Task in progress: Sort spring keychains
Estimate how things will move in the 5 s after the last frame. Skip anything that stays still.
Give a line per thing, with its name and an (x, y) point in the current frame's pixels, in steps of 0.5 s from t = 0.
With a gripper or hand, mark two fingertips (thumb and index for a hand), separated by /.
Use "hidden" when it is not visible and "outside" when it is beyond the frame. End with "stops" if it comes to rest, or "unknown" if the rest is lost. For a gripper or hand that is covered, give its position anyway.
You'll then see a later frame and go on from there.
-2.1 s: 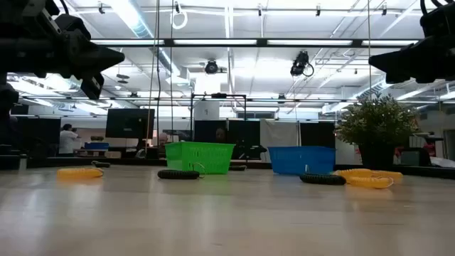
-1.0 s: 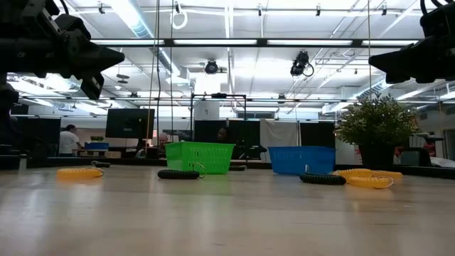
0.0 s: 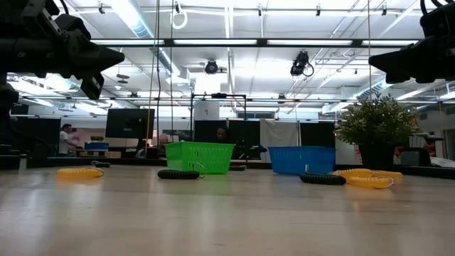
robot's left gripper: (126, 66)/(126, 66) (128, 68)/(128, 68) (131, 81)/(131, 81) (132, 93)/(132, 92) (135, 81)/(135, 81) (131, 19)/(131, 19) outside outside outside (133, 47)/(145, 48) (105, 117)/(119, 120)
robot's right gripper: (368, 63)/(368, 63) (368, 63)/(368, 63) (368, 63)/(367, 63) (367, 64)/(367, 64) (372, 21)/(371, 22) outside outside outside outside outside outside

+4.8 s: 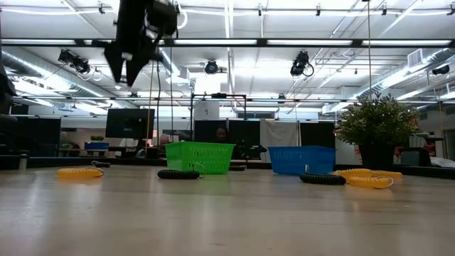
black spring keychain: (100, 165) (100, 165) (100, 165) (100, 165) (100, 165) (100, 165) (100, 165) (100, 165) (100, 165) (101, 164) (108, 158)
robot's left gripper: (114, 89)/(126, 93) (88, 139)/(104, 143) (90, 153)/(107, 155) (88, 155)/(102, 156) (85, 169)/(99, 168) (92, 167)/(95, 167) (100, 159)/(100, 159) (107, 145)/(109, 145) (95, 165)/(109, 166) (99, 168)/(104, 169) (104, 168)/(105, 168)

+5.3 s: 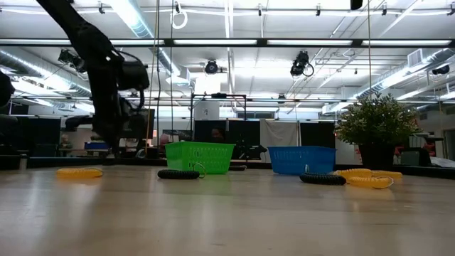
black spring keychain: (112, 154) (149, 82) (149, 32) (149, 2) hidden (214, 33) (204, 52) (196, 91) (194, 128) (194, 142) (194, 156)
robot's left gripper: (114, 154)/(115, 154) (153, 59)/(153, 59) outside outside outside (226, 13)/(226, 13) (213, 43)/(213, 43) (210, 84)/(210, 84) (200, 127)/(200, 127) (189, 150)/(189, 150) (191, 161)/(191, 161)

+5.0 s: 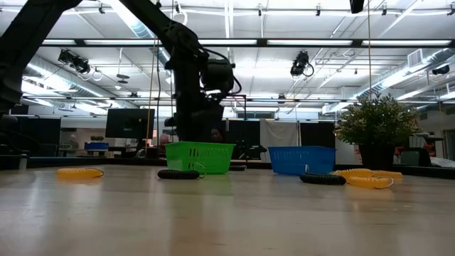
black spring keychain: (194, 156) (195, 161) (195, 167) stops
robot's left gripper: (191, 161)/(191, 161) (196, 163)/(196, 163) (197, 163)/(197, 163) (196, 165)/(200, 165) (190, 152)/(198, 153) (214, 81)/(221, 76) outside (242, 12)/(243, 11) (249, 38)/(251, 37) (225, 83)/(235, 79) (224, 122)/(237, 119)

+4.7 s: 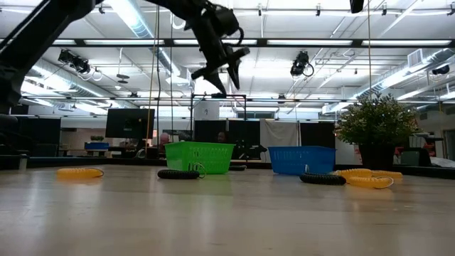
black spring keychain: (195, 169) (195, 169) (195, 169) (195, 169) (200, 175) (202, 177) (198, 174) (195, 171) stops
green plastic basket: (199, 158) (199, 158) (199, 158) (199, 158) (204, 163) (206, 166) (202, 163) (199, 160) (196, 159) stops
white object with black spots: hidden hidden hidden hidden hidden hidden hidden hidden (64, 9) (68, 20) (103, 29)
robot's left gripper: (222, 98)/(235, 93) (220, 141)/(233, 140) (220, 162)/(234, 161) (215, 167)/(230, 165) (218, 167)/(233, 165) (221, 166)/(227, 165) (229, 152)/(229, 152) (227, 142)/(224, 141) (230, 160)/(222, 161) (238, 161)/(232, 163) (229, 161)/(221, 163)

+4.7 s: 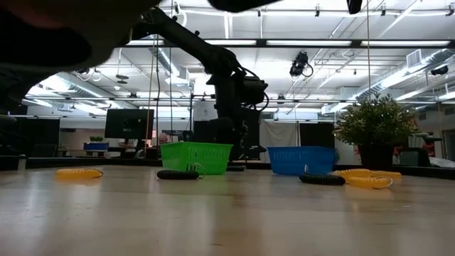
white object with black spots: (71, 27) (124, 31) (178, 34) (219, 49) (231, 54) hidden hidden hidden hidden hidden hidden
human hand: outside outside (91, 30)/(117, 4) (106, 55)/(112, 17) (96, 51)/(105, 14) outside outside outside outside outside outside
robot's left gripper: (235, 162)/(229, 163) (229, 162)/(222, 163) (227, 161)/(219, 162) (227, 168)/(221, 168) (226, 170)/(221, 170) (232, 138)/(231, 138) (255, 22)/(255, 22) outside (256, 32)/(256, 32) (224, 22)/(224, 22) (170, 69)/(176, 66)

